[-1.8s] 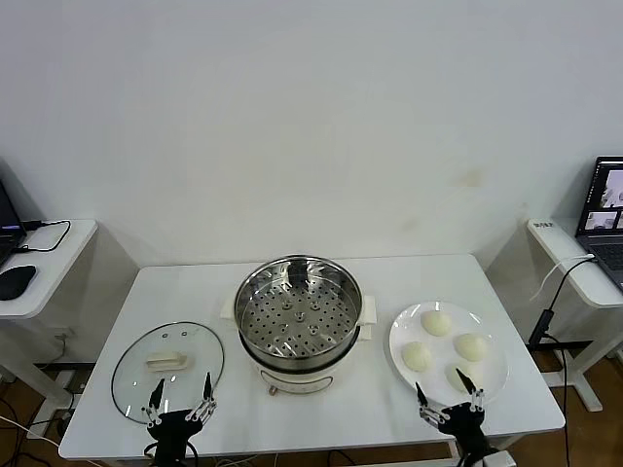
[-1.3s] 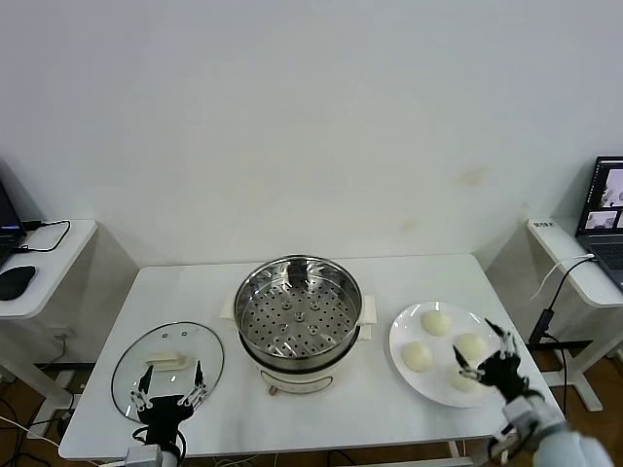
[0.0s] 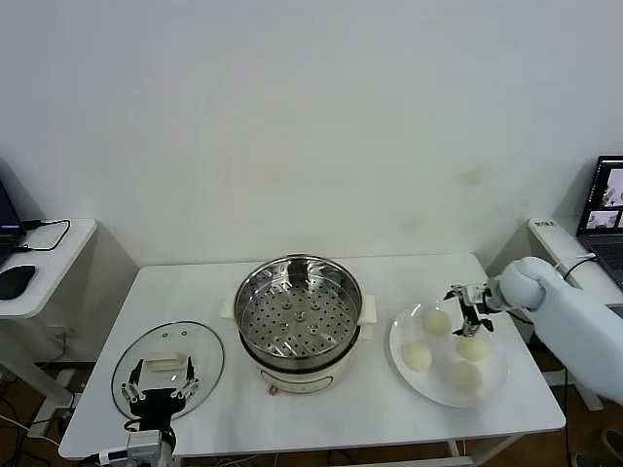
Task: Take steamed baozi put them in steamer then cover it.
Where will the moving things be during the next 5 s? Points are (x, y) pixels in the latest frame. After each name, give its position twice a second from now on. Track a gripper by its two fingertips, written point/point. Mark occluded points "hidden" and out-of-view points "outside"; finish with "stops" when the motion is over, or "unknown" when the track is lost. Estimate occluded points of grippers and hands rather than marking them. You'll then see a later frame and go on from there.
white baozi: (436, 322) (436, 322) (437, 313) (438, 304) (402, 261) (342, 251) (303, 272) (295, 282) stops
robot's left gripper: (141, 359)/(189, 357) (138, 358)/(186, 356) (138, 357)/(186, 355) (138, 354)/(185, 352) (136, 352)/(184, 350) (129, 349)/(178, 346) (126, 345)/(176, 340) (126, 343)/(176, 339) (127, 341)/(178, 337) stops
robot's right gripper: (445, 303)/(452, 335) (437, 308)/(445, 338) (438, 314)/(444, 334) (437, 292)/(443, 313) (394, 235)/(402, 259) (320, 240)/(335, 262) (288, 270)/(309, 284) (285, 282)/(311, 292) (290, 260)/(320, 281) (372, 256)/(391, 290) (431, 301)/(445, 337)

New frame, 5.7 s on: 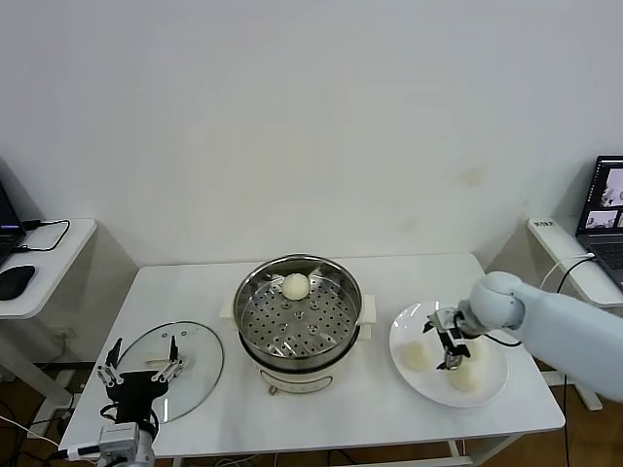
white baozi: (418, 356) (418, 352) (419, 347) (404, 303) (343, 274) (283, 297) (266, 312) stops
robot's left gripper: (120, 338)/(172, 336) (121, 338)/(173, 335) (121, 338)/(173, 335) (125, 334)/(177, 332) (117, 332)/(170, 329) (110, 331)/(164, 327) (107, 330)/(161, 325) (110, 327)/(164, 323) (119, 332)/(171, 329) stops
robot's right gripper: (424, 336)/(435, 370) (414, 341)/(424, 372) (419, 339)/(426, 363) (413, 283)/(419, 309) (334, 265)/(338, 292) (282, 288)/(284, 314) (267, 298)/(269, 329) (311, 270)/(320, 305) (414, 290)/(430, 326) (460, 337)/(478, 373) (470, 358)/(486, 395)

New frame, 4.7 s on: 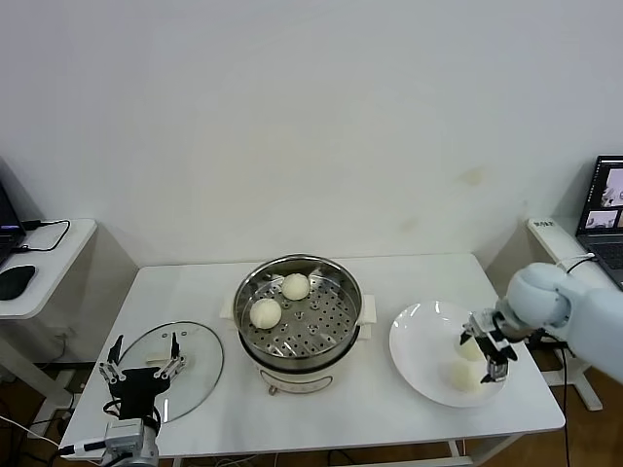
white baozi: (464, 376) (464, 376) (464, 376) (439, 327) (414, 279) (342, 275) (310, 305) (298, 328) (298, 334) stops
robot's left gripper: (120, 335)/(172, 332) (118, 335)/(170, 332) (117, 335)/(169, 332) (116, 334)/(168, 331) (112, 332)/(165, 328) (102, 328)/(156, 324) (93, 325)/(148, 320) (93, 326)/(149, 319) (93, 323)/(148, 317) (99, 319)/(154, 315) (104, 321)/(158, 317)
robot's right gripper: (466, 349)/(483, 385) (468, 359)/(483, 395) (460, 362)/(472, 394) (453, 345)/(463, 372) (417, 269)/(425, 296) (329, 263)/(345, 290) (290, 304)/(315, 323) (288, 326)/(318, 341) (293, 304)/(327, 324) (367, 263)/(388, 295) (449, 293)/(464, 327)

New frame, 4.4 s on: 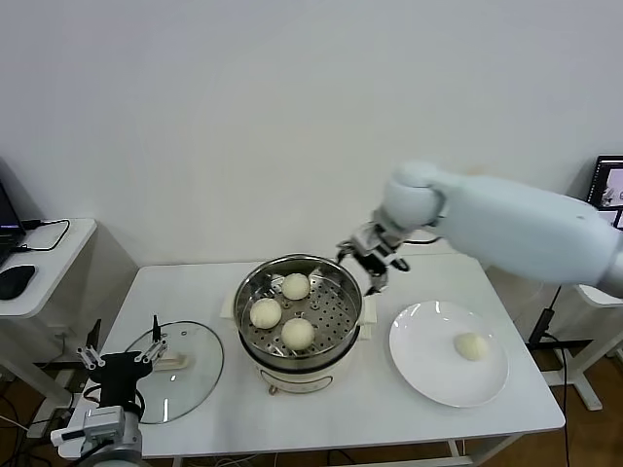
white baozi: (471, 346) (471, 346) (471, 346) (471, 346) (471, 346) (472, 333) (422, 277) (345, 271) (322, 296) (326, 302) (327, 305)
robot's right gripper: (346, 265)/(370, 296) (439, 283)/(454, 317) (470, 320)/(483, 354) (474, 331)/(486, 364) (472, 335)/(481, 361) (471, 323)/(479, 348) (424, 266)/(431, 294) (350, 258)/(355, 287) (327, 283)/(330, 310) (331, 287)/(334, 317) (339, 265)/(338, 301)

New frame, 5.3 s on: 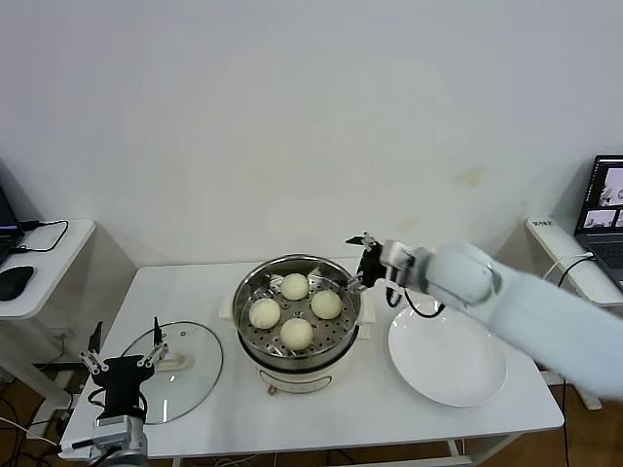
glass lid with cream handle: (167, 372) (167, 372) (167, 372) (167, 372) (167, 372) (167, 372) (161, 368) (146, 359) (151, 337) (201, 312) (248, 301)
robot's left gripper: (99, 322)/(154, 317) (113, 326)/(164, 327) (130, 340)/(160, 358) (151, 357)/(162, 379) (159, 340)/(165, 362) (161, 328)/(167, 349) (163, 333)/(166, 341) (145, 330)/(146, 332) (133, 302)/(135, 304) (177, 274)/(179, 277) (236, 261)/(237, 263)
robot's right gripper: (348, 244)/(335, 280) (393, 238)/(361, 261) (494, 312)/(455, 316) (513, 347)/(473, 347) (518, 359)/(476, 358) (512, 363)/(471, 363) (507, 363)/(467, 364) (503, 361)/(462, 363) (497, 358)/(455, 362) (484, 358)/(443, 363) (470, 357)/(430, 363)

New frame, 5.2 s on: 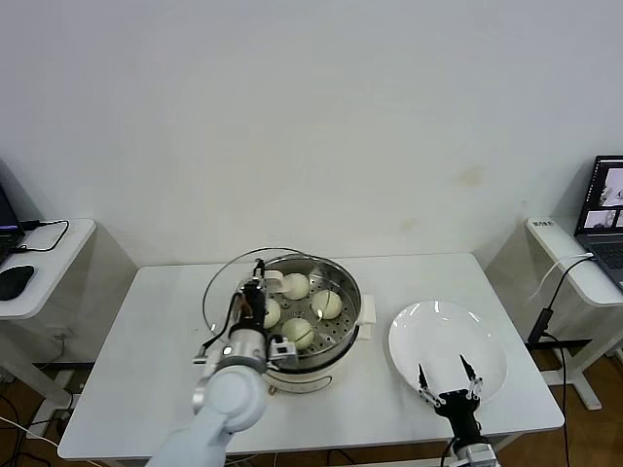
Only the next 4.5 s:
glass lid with cream handle: (266, 300) (290, 303) (293, 304) stops
robot's left gripper: (256, 260)/(257, 262) (286, 260)/(287, 263) (294, 266)/(294, 268) (299, 268)/(299, 270) (301, 268)/(301, 271) (291, 259)/(294, 277) (256, 268)/(277, 297) (194, 319)/(239, 331) (153, 359)/(200, 358) (142, 385)/(188, 381)
robot's right gripper: (466, 357)/(426, 364) (459, 360)/(420, 368) (455, 363)/(417, 370) (453, 363)/(415, 372) (452, 364)/(414, 372) (451, 365)/(413, 374) (452, 364)/(413, 372) (459, 364)/(421, 373) (456, 375)/(418, 385) (453, 380)/(415, 389)

